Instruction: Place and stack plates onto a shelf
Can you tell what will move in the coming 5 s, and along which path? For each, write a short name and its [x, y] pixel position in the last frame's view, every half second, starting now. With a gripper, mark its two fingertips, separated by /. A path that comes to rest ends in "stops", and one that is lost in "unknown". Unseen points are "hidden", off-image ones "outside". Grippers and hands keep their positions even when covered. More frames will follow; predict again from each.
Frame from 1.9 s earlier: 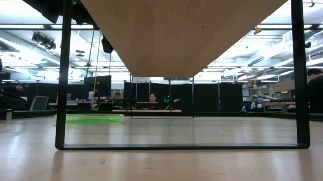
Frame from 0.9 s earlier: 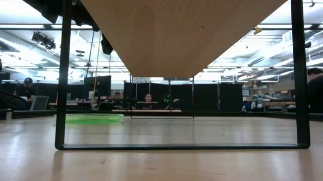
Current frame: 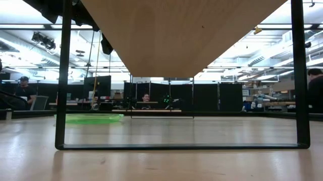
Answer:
translucent green plate: [89, 118] [89, 118] [89, 118] [89, 118] [89, 118] [89, 118] [89, 118] [89, 118] [89, 118] [89, 118] [90, 107]
robot's left gripper: [139, 34]/[139, 20] [139, 34]/[139, 20] [140, 37]/[141, 24] [133, 35]/[134, 23] [97, 72]/[101, 66] [77, 90]/[82, 88] [70, 109]/[76, 107] [69, 116]/[76, 113] [70, 116]/[76, 113] [72, 115]/[73, 115] [73, 114]/[73, 113]
robot's right gripper: [193, 9]/[196, 15] [191, 6]/[196, 19] [189, 6]/[194, 19] [193, 3]/[197, 17] outside/[203, 0] outside outside outside/[242, 14] stops

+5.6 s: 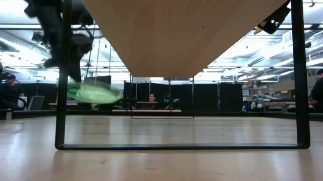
translucent green plate: [91, 93] [100, 28] hidden hidden hidden hidden hidden hidden hidden hidden hidden
robot's left gripper: [79, 82]/[80, 82] [87, 33]/[87, 33] [103, 19]/[103, 18] [133, 33]/[133, 33] [146, 46]/[146, 45] [145, 49]/[146, 48] [145, 50]/[146, 49] [144, 51]/[147, 48] [141, 46]/[145, 40] [126, 13]/[128, 7] outside
robot's right gripper: outside/[243, 15] outside/[243, 15] outside/[243, 15] outside/[243, 15] outside/[244, 13] outside/[244, 13] outside/[244, 13] outside/[244, 13] outside/[256, 7] outside outside

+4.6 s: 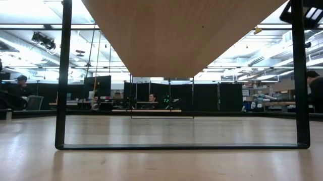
robot's left gripper: [124, 12]/[125, 5] outside outside stops
robot's right gripper: outside outside outside outside outside/[308, 63] outside/[320, 71] outside outside outside outside outside

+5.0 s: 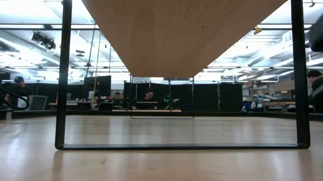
robot's right gripper: outside outside outside outside outside outside [176, 12]/[176, 12] [176, 15]/[176, 17] [175, 15]/[175, 18] [179, 5]/[177, 16] [177, 10]/[175, 20]

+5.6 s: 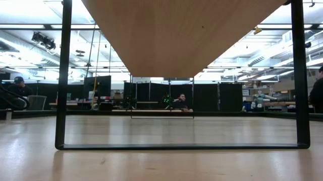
robot's left gripper: outside outside outside [78, 9]/[73, 4] [67, 7]/[59, 1] [76, 32]/[70, 28] [76, 35]/[70, 31] [76, 29]/[69, 25] [76, 29]/[68, 25] [77, 36]/[70, 32] [77, 38]/[70, 35]

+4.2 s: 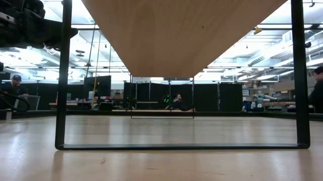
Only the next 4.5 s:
robot's left gripper: [77, 32]/[70, 28] [77, 37]/[70, 34] stops
robot's right gripper: outside outside outside outside [251, 13]/[250, 13] [263, 12]/[262, 12] [266, 12]/[265, 13] [261, 22]/[261, 22] [256, 38]/[255, 38] [256, 38]/[255, 38]

